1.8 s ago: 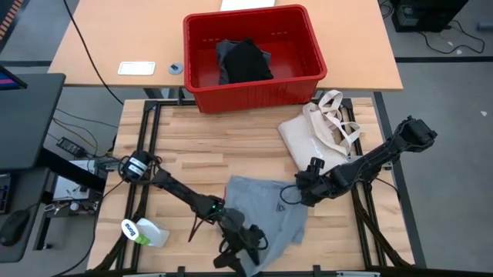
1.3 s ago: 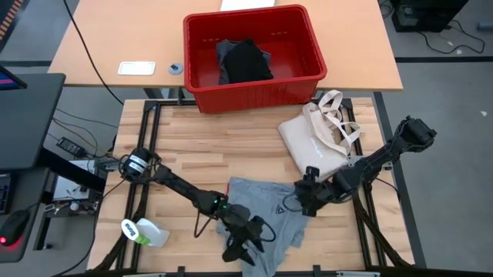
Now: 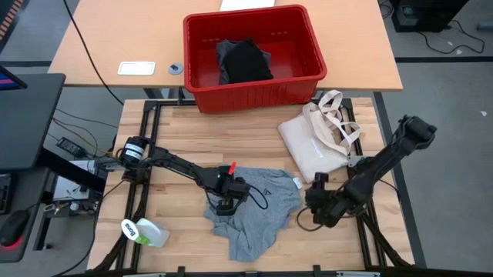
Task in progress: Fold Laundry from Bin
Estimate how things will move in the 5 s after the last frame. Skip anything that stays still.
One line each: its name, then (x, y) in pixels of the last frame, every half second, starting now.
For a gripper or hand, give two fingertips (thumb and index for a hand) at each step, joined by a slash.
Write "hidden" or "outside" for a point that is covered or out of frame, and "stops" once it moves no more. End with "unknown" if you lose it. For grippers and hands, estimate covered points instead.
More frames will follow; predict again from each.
robot's left gripper: (230, 185)/(229, 199) (235, 182)/(235, 196) (215, 173)/(217, 184) (217, 163)/(223, 171) (223, 167)/(225, 172) (230, 182)/(229, 182) (227, 188)/(227, 189) (228, 185)/(228, 186) (227, 185)/(226, 186) (224, 182)/(224, 183) (225, 174)/(225, 175)
robot's right gripper: (304, 204)/(305, 191) (291, 203)/(292, 190) (289, 183)/(290, 171) (283, 186)/(285, 171) (283, 187)/(284, 172) (276, 183)/(275, 168) (275, 189)/(270, 174) (274, 185)/(271, 170) (274, 188)/(270, 172) (277, 186)/(275, 178) (283, 185)/(283, 185)

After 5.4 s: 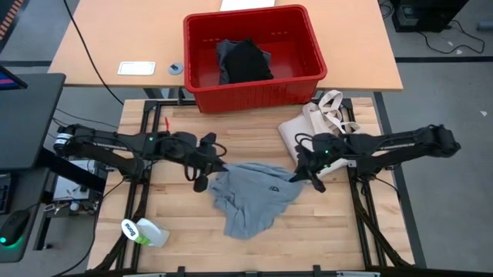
light grey shorts: (253, 195) (258, 153) (257, 125) (255, 206) (251, 202) (248, 198) (244, 194) (238, 194) (233, 194) (227, 193) (223, 190)
robot's left gripper: (230, 169)/(229, 170) (235, 118)/(236, 120) (235, 134)/(235, 135) (218, 208)/(217, 209) (213, 205)/(213, 207) (204, 190)/(204, 191) (196, 168)/(201, 178) (222, 192)/(224, 204) (218, 193)/(219, 204) (206, 196)/(206, 207) (220, 194)/(221, 204)
robot's right gripper: (289, 182)/(289, 181) (288, 141)/(288, 140) (287, 140)/(287, 140) (287, 200)/(287, 200) (275, 191)/(274, 191) (267, 181)/(265, 178) (271, 167)/(270, 154) (285, 176)/(284, 162) (286, 200)/(284, 186) (284, 202)/(282, 188) (267, 206)/(265, 193)

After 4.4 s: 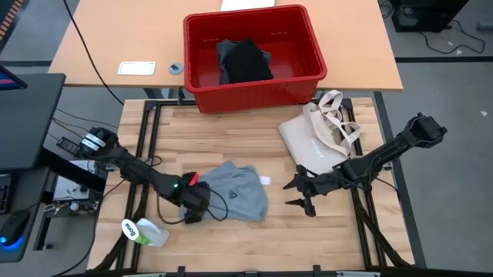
light grey shorts: (228, 194) (224, 191) (219, 187) (214, 183) (205, 175) (196, 167) stops
robot's left gripper: (200, 193)/(201, 204) (220, 194)/(221, 204) (223, 195)/(224, 205) (236, 189)/(238, 199) (225, 162)/(229, 170) (206, 143)/(210, 151) (186, 146)/(192, 154) (183, 138)/(189, 144) (176, 137)/(185, 144) (182, 144)/(191, 148) (193, 149)/(195, 150)
robot's right gripper: (285, 203)/(283, 189) (270, 206)/(268, 192) (258, 186)/(259, 174) (258, 164)/(260, 151) (266, 196)/(266, 182) (271, 196)/(273, 183) (271, 197)/(273, 184) (270, 197)/(273, 184) (276, 199)/(279, 186) (271, 200)/(274, 187) (272, 195)/(275, 181)

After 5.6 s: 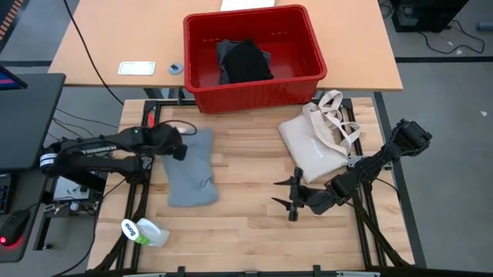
human hand: outside outside outside outside outside outside outside outside outside (268, 232)/(287, 215) (276, 213)/(291, 199)
robot's left gripper: (172, 146)/(172, 146) (162, 149)/(167, 150) (169, 135)/(176, 138) (203, 157)/(207, 162) (219, 172)/(221, 182) (222, 176)/(224, 185) (224, 168)/(226, 177) (223, 161)/(225, 169) (223, 151)/(226, 159) (216, 137)/(220, 144) (211, 133)/(215, 140)
robot's right gripper: (272, 198)/(274, 184) (271, 199)/(273, 185) (271, 200)/(273, 186) (271, 199)/(273, 185) (262, 196)/(263, 181) (250, 199)/(251, 186) (244, 209)/(245, 196) (240, 165)/(243, 153) (240, 105)/(245, 93) (245, 55)/(252, 47) (252, 49)/(259, 42)

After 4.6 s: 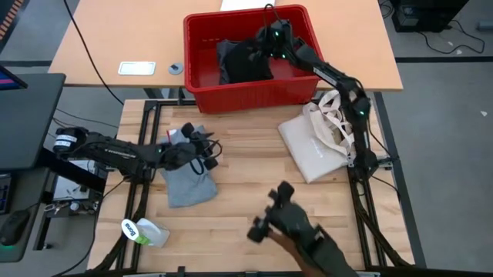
black garment: (247, 63) (247, 63) (247, 63) (247, 63) (248, 65) (247, 64) (252, 51) (254, 65) (273, 132) (294, 202) (312, 231)
human hand: (268, 232)/(287, 215) (278, 209)/(292, 195) (278, 214)/(291, 199) (276, 218)/(291, 202) (274, 220)/(288, 204) (277, 215)/(288, 201) (277, 237)/(295, 221) (293, 269)/(306, 257) outside outside outside
robot's left gripper: (214, 134)/(219, 141) (211, 133)/(215, 140) (212, 132)/(217, 138) (212, 131)/(217, 138) (213, 131)/(217, 138) (213, 131)/(217, 137) (213, 131)/(217, 138) (213, 131)/(218, 137) (218, 136)/(222, 143) (220, 142)/(223, 149) (224, 146)/(228, 153)
robot's right gripper: (245, 50)/(252, 42) (255, 48)/(260, 43) (253, 44)/(253, 44) (248, 44)/(250, 40) (252, 66)/(258, 58) (253, 61)/(253, 60) (245, 35)/(245, 34) (249, 48)/(250, 46) (278, 141)/(277, 139) (293, 202)/(292, 201) (328, 241)/(325, 240)

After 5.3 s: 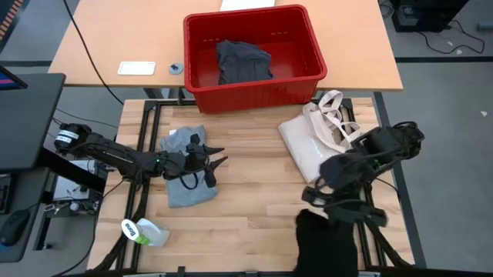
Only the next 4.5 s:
black garment: (327, 242) (283, 216) (273, 205) (273, 205) (275, 205) (276, 201) (277, 200) (276, 200) stops
robot's left gripper: (225, 149)/(228, 157) (225, 149)/(228, 157) (229, 159)/(230, 167) (233, 174)/(234, 181) (252, 180)/(252, 188) (253, 170)/(254, 177) (252, 172)/(253, 179) (252, 172)/(252, 180) (239, 167)/(241, 175) (234, 166)/(234, 171)
robot's right gripper: (334, 240)/(331, 239) (273, 192)/(271, 190) (271, 164)/(268, 152) (278, 201)/(275, 190) (275, 237)/(272, 223) (279, 245)/(277, 232) (300, 260)/(298, 252) (299, 236)/(300, 228) (292, 201)/(296, 194) (281, 205)/(284, 196)

